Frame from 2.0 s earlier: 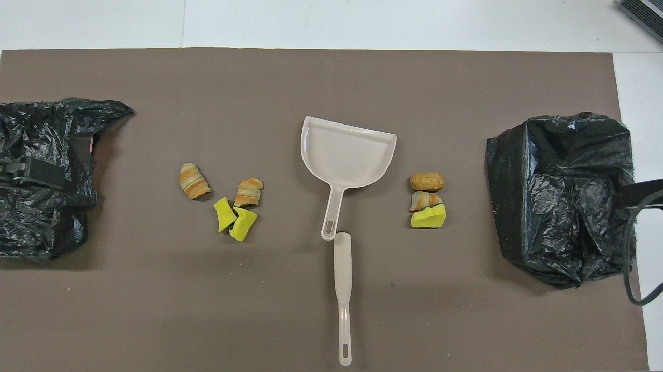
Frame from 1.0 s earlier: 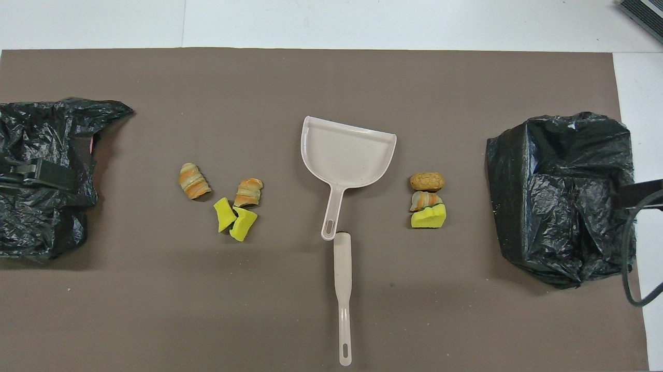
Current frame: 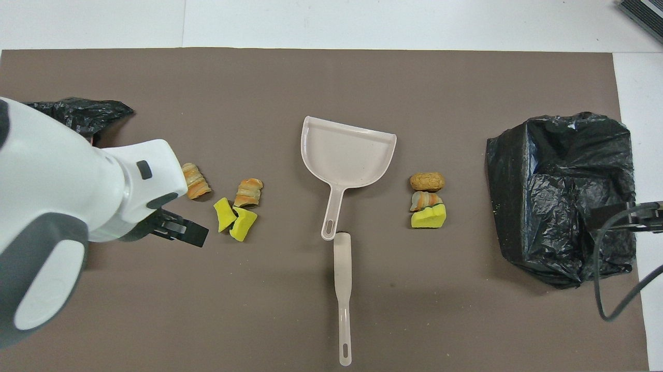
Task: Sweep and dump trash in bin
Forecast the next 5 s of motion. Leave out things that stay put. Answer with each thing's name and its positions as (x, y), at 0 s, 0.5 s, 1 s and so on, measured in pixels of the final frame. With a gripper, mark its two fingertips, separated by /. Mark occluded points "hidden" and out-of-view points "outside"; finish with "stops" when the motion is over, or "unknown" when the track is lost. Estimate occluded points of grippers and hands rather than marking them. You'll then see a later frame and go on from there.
beige hand brush: (343, 293) (343, 293) (343, 293) (343, 293) (343, 293) (333, 291) (309, 285) (270, 265) (205, 225) (158, 199) (151, 197)
robot's left gripper: (194, 235)/(142, 218) (277, 265)/(229, 253) (345, 299)/(303, 292) (373, 331)/(334, 324) (370, 326)/(333, 321) (356, 320)/(338, 318) (328, 311)/(317, 311) (280, 289)/(267, 291) (207, 249)/(195, 249) (153, 226)/(141, 224) (135, 221)/(124, 218)
robot's right gripper: (652, 224)/(591, 223) (640, 222)/(580, 222) (640, 222)/(580, 222) (639, 222)/(580, 222) (638, 223)/(579, 223) (638, 223)/(579, 223) (629, 213)/(571, 213) (565, 193)/(512, 186) (433, 191)/(390, 179) (359, 208)/(320, 199) (355, 213)/(318, 205)

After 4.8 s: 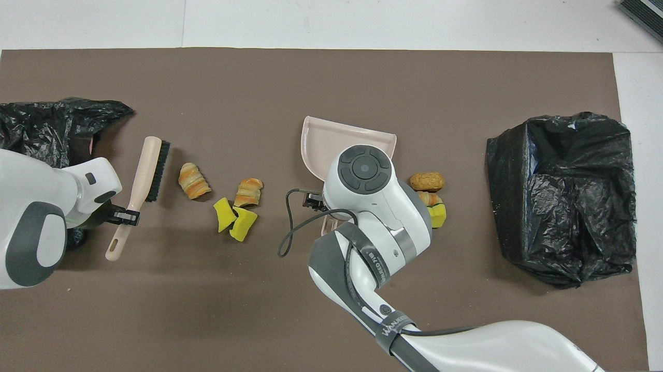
beige dustpan: (346, 161) (346, 161) (344, 158) (341, 159) (335, 180) (324, 213) (315, 221) (314, 217) (315, 216) (316, 214) (324, 204)
beige hand brush: (142, 192) (161, 202) (177, 207) (186, 213) (163, 221) (182, 233) (195, 237) (232, 247) (266, 253) (276, 249) (242, 232)
striped croissant piece: (194, 181) (194, 181) (211, 186) (226, 191) (226, 191) (226, 191) (226, 191) (249, 197) (282, 203) (308, 204) (321, 193)
striped croissant piece: (249, 192) (249, 192) (250, 193) (252, 194) (252, 194) (252, 194) (252, 194) (269, 194) (296, 190) (318, 184) (331, 173)
yellow sponge piece: (224, 214) (224, 214) (228, 218) (232, 221) (232, 221) (232, 221) (232, 221) (267, 230) (300, 238) (314, 240) (324, 231)
yellow sponge piece: (243, 223) (243, 223) (246, 227) (249, 230) (249, 230) (249, 230) (249, 230) (286, 239) (319, 235) (330, 220) (342, 211)
robot's left gripper: (133, 219)/(121, 217) (150, 226)/(139, 223) (182, 236)/(171, 233) (180, 235)/(169, 232) (159, 246)/(147, 246) (185, 255)/(174, 256) (196, 259)/(185, 260) (232, 269)/(221, 270) (295, 280)/(284, 281) (279, 271)/(267, 272) (247, 255)/(236, 256)
robot's right gripper: (355, 213)/(317, 206) (351, 210)/(320, 205) (343, 207)/(330, 205) (362, 201)/(349, 203) (387, 213)/(378, 223) (382, 224)/(378, 237) (372, 231)/(368, 243) (370, 230)/(365, 242) (370, 229)/(366, 242) (370, 229)/(366, 242) (385, 220)/(379, 233)

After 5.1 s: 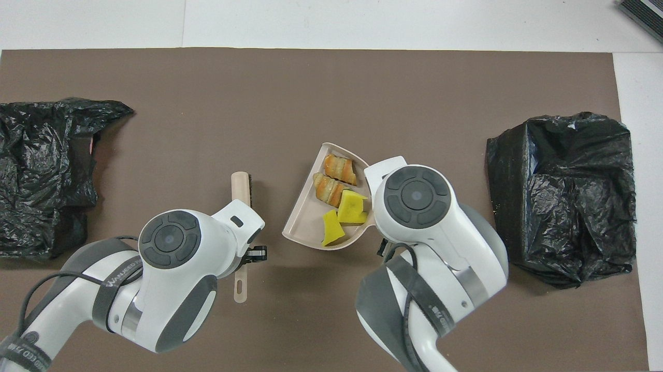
beige dustpan: (331, 199) (400, 192) (503, 180) (605, 167) (622, 181) (613, 206) (626, 207) (638, 206) (632, 198) (589, 186) (501, 174)
beige hand brush: (240, 233) (261, 256) (302, 295) (306, 298) stops
striped croissant piece: (330, 189) (389, 182) (484, 171) (586, 162) (585, 176) (540, 208) (540, 208) (540, 208) (540, 208) (540, 208) hidden
striped croissant piece: (341, 168) (401, 158) (498, 145) (598, 134) (600, 148) (556, 184) (549, 189) (570, 171) (574, 163) (576, 159) hidden
yellow sponge piece: (333, 228) (393, 225) (489, 215) (593, 202) (605, 212) (598, 238) (618, 236) (615, 229) hidden hidden (605, 227)
yellow sponge piece: (352, 208) (417, 201) (518, 191) (622, 178) (626, 187) (570, 210) (571, 219) (580, 196) hidden hidden (590, 174)
robot's left gripper: (247, 256)/(235, 257) (271, 283)/(259, 284) (307, 321)/(296, 321) (311, 322)/(296, 324) (311, 294)/(272, 305) (263, 239)/(223, 251) (191, 201)/(144, 206) (111, 184)/(61, 187) (58, 175)/(2, 176) (67, 171)/(10, 173) (63, 172)/(6, 175)
robot's right gripper: (397, 219)/(392, 232) (480, 216)/(474, 231) (585, 204)/(579, 220) outside outside outside outside outside outside outside (567, 218)/(552, 230)

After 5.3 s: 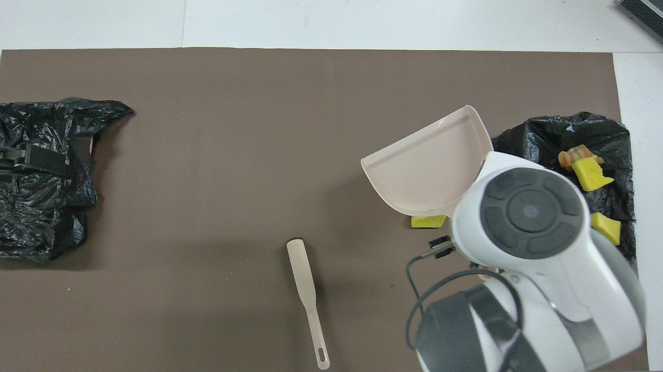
beige dustpan: (438, 170) (355, 152) (316, 144) (310, 143) stops
beige hand brush: (307, 300) (307, 300) (307, 300) (307, 300) (307, 300) (307, 300) (307, 300) (305, 300) (303, 298) (320, 291) (406, 279)
robot's left gripper: (62, 171)/(4, 175) (61, 171)/(4, 175) (61, 171)/(4, 175) (63, 176)/(6, 176) (62, 178)/(6, 175) (61, 178)/(4, 175) (60, 178)/(4, 175) (60, 178)/(4, 175) (64, 179)/(8, 175) (147, 182)/(97, 174) (244, 192)/(197, 189)
robot's right gripper: (475, 231)/(459, 237) (361, 198)/(346, 200) (315, 194)/(302, 194) (321, 187)/(305, 188) (333, 197)/(292, 200) (336, 274)/(290, 283) (337, 328)/(297, 344) (336, 331)/(302, 347) (319, 331)/(308, 336) (336, 326)/(324, 331) (428, 320)/(414, 325)

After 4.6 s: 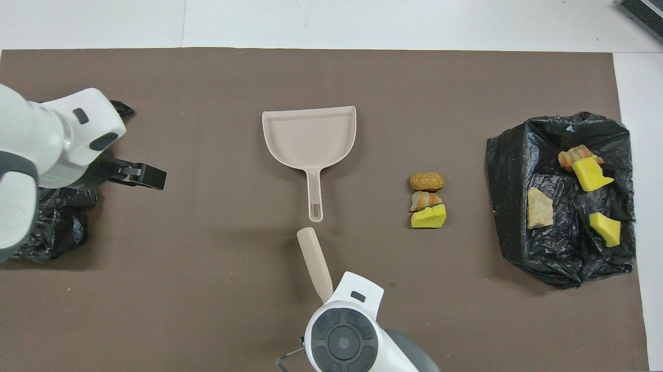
beige dustpan: (310, 145) (310, 145) (310, 145) (310, 145) (308, 143) (298, 133) (281, 121) (263, 130) (277, 166) (301, 191) (308, 194)
beige hand brush: (325, 290) (416, 278) (491, 214) (471, 211) (455, 216) (459, 222) (475, 228) (463, 236) (431, 240) (457, 231) (440, 235)
golden brown nugget: (427, 181) (427, 181) (427, 181) (427, 181) (419, 181) (414, 181) (414, 181) (414, 181) (408, 180) stops
small orange-striped pastry: (426, 200) (426, 200) (426, 200) (426, 200) (420, 201) (416, 202) (416, 202) (416, 202) (405, 201) stops
yellow sponge piece: (429, 217) (429, 217) (429, 217) (429, 217) (422, 219) (418, 220) (418, 220) (418, 220) (405, 222) stops
robot's left gripper: (159, 182)/(109, 175) (253, 192)/(207, 190) (314, 194)/(272, 195) (338, 201)/(299, 203) (330, 199)/(307, 201) (310, 187)/(297, 188) (256, 171)/(243, 166) (207, 168)/(199, 157) (205, 177)/(204, 164) (234, 197)/(234, 185) (244, 205)/(243, 193)
robot's right gripper: (344, 327)/(332, 331) (441, 316)/(428, 321) (513, 253)/(500, 256) (486, 243)/(474, 244) (459, 253)/(447, 254) (471, 253)/(458, 254) (492, 263)/(479, 264) (474, 272)/(462, 272) (433, 278)/(421, 277) (462, 269)/(449, 268) (467, 264)/(455, 264)

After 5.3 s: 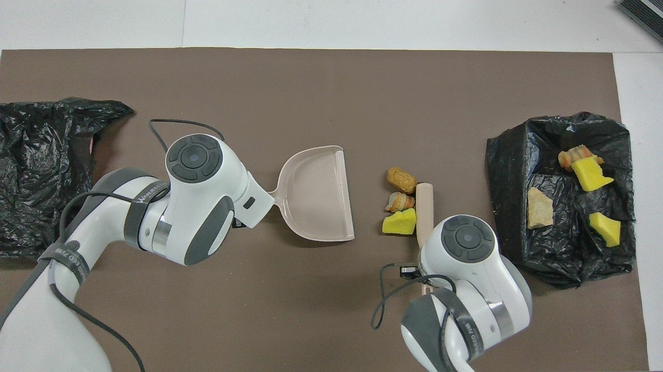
beige dustpan: (312, 194) (315, 194) (317, 194) (317, 194) (317, 194) (305, 182) (288, 164) (257, 148) (208, 148) (155, 157) (39, 187)
beige hand brush: (425, 239) (369, 244) (353, 241) (406, 216) (385, 223) (374, 249) (376, 273) (354, 298) (335, 301) stops
golden brown nugget: (402, 180) (379, 176) (379, 176) (379, 176) (348, 190) (324, 187) (309, 174) (278, 160) (230, 163) (178, 173) (62, 204)
small orange-striped pastry: (400, 203) (345, 201) (331, 197) (331, 197) (315, 204) (296, 196) (279, 181) (248, 165) (200, 167) (149, 174) (32, 200)
yellow sponge piece: (400, 222) (312, 216) (301, 182) (301, 182) (301, 182) (289, 170) (271, 153) (241, 137) (195, 136) (145, 142) (32, 166)
robot's left gripper: (244, 206)/(244, 194) (247, 208)/(246, 195) (249, 208)/(248, 196) (250, 208)/(249, 195) (250, 208)/(249, 196) (237, 199)/(235, 187) (220, 185)/(218, 172) (189, 166)/(187, 154) (124, 164)/(124, 151) (39, 171)/(40, 157) outside
robot's right gripper: (431, 276)/(420, 276) (373, 282)/(362, 281) (357, 280)/(345, 279) (452, 237)/(441, 241) (403, 259)/(392, 263) (383, 267)/(371, 269) (383, 322)/(370, 322) (365, 344)/(352, 345) (340, 345)/(328, 345) (341, 346)/(330, 346) (347, 344)/(323, 344)

